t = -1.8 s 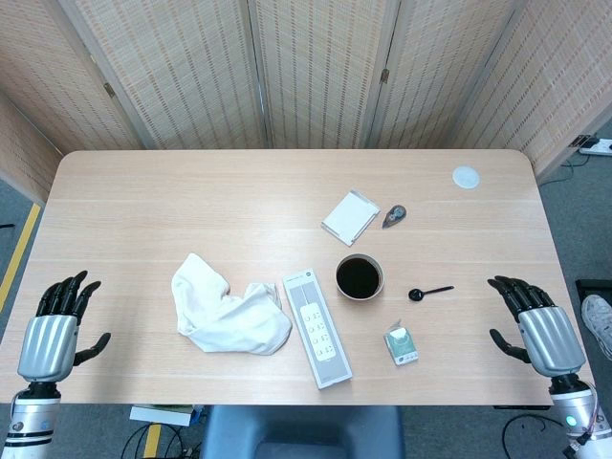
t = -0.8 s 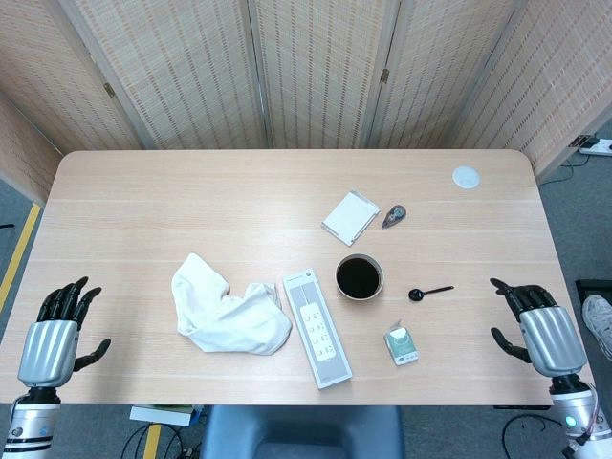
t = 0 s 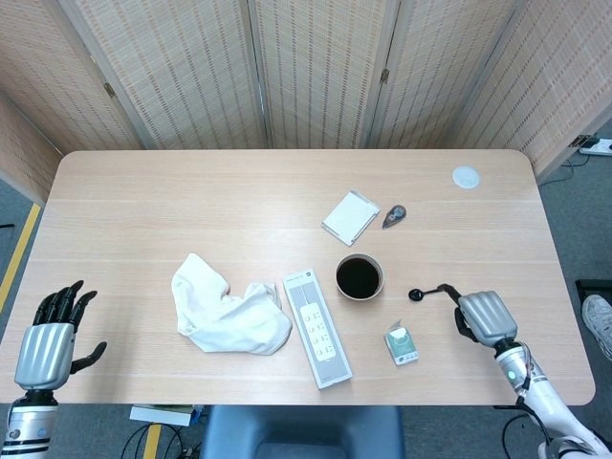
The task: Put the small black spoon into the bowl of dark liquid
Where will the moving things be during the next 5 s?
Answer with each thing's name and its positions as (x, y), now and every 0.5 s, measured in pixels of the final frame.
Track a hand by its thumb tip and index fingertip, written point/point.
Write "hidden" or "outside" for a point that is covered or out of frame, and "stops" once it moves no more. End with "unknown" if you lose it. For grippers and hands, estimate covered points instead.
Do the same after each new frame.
small black spoon: (428, 293) (428, 293) (428, 293) (421, 293) (441, 297) (430, 293) (427, 292) (424, 293) (422, 291) stops
left robot hand: (105, 343)/(96, 293) (104, 343)/(95, 293) (101, 344)/(92, 293) (97, 346)/(86, 295) (98, 346)/(87, 296) (95, 346)/(85, 296) (95, 346)/(85, 296) (93, 348)/(82, 297) (93, 348)/(82, 298) (96, 348)/(85, 298) (90, 350)/(79, 300)
right robot hand: (457, 310)/(439, 288) (443, 311)/(426, 294) (429, 309)/(414, 294) (420, 313)/(403, 297) (440, 311)/(425, 297) (429, 300)/(415, 284) (429, 301)/(416, 286) (426, 299)/(412, 285) (432, 296)/(419, 281) (437, 296)/(424, 281) (424, 293)/(411, 278)

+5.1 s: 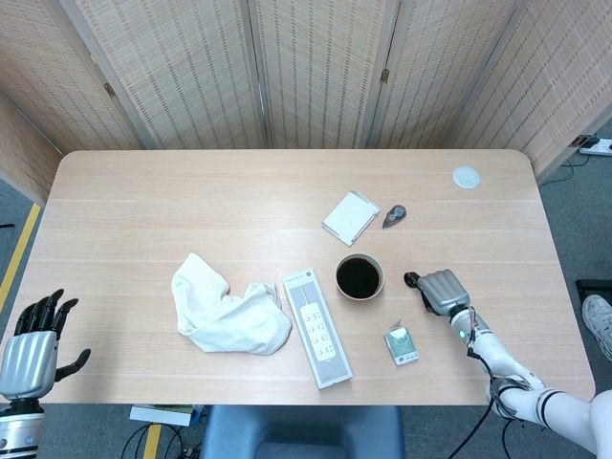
small black spoon: (418, 288) (406, 273) (405, 270) (405, 270) (410, 273) (418, 277) stops
right robot hand: (422, 293)/(408, 277) (434, 291)/(421, 275) (439, 294)/(427, 277) (437, 292)/(426, 277) (441, 292)/(430, 276) (449, 289)/(439, 272) (437, 289)/(423, 272) (433, 288)/(425, 263) (437, 299)/(430, 263) (429, 293)/(423, 267) (417, 291)/(410, 271)

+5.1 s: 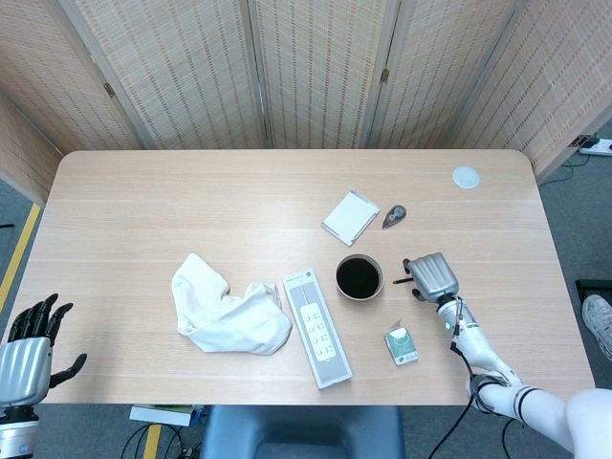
small black spoon: (420, 277) (420, 277) (420, 278) (421, 280) (421, 280) (420, 280) (419, 279) (418, 275) (408, 266) (375, 268) (352, 271)
left robot hand: (85, 355)/(72, 305) (83, 356)/(69, 307) (80, 358)/(66, 308) (80, 359)/(66, 309) (79, 359)/(64, 310) (78, 360)/(63, 310) (77, 361)/(62, 311) (78, 360)/(63, 311) (79, 359)/(64, 309) (73, 360)/(56, 310) (69, 361)/(52, 312)
right robot hand: (414, 291)/(407, 272) (409, 288)/(403, 272) (406, 288)/(400, 278) (409, 292)/(404, 283) (408, 291)/(404, 282) (408, 290)/(403, 282) (407, 289)/(403, 281) (405, 282)/(402, 274) (394, 270)/(393, 262) (360, 266)/(358, 259) (339, 267)/(337, 260)

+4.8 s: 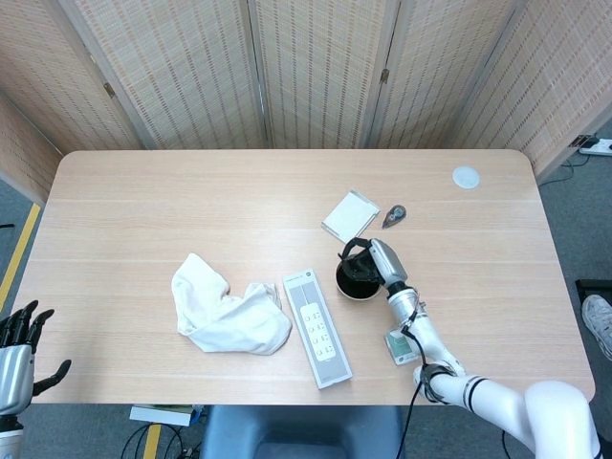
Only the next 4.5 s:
small black spoon: (356, 269) (345, 273) (348, 272) (349, 272) (360, 276) (355, 273) (351, 278) (361, 273) (354, 281) (352, 282)
left robot hand: (70, 360)/(53, 311) (68, 362)/(51, 313) (67, 364)/(50, 314) (67, 366)/(50, 316) (70, 366)/(53, 317) (72, 365)/(54, 315) (72, 365)/(56, 315) (75, 365)/(59, 316) (78, 364)/(63, 315) (81, 360)/(66, 310)
right robot hand: (344, 264)/(342, 257) (332, 272)/(330, 265) (335, 268)/(334, 262) (336, 269)/(335, 262) (349, 276)/(347, 269) (344, 270)/(342, 263) (338, 276)/(336, 270) (351, 273)/(349, 266) (351, 282)/(349, 256) (400, 278)/(395, 252)

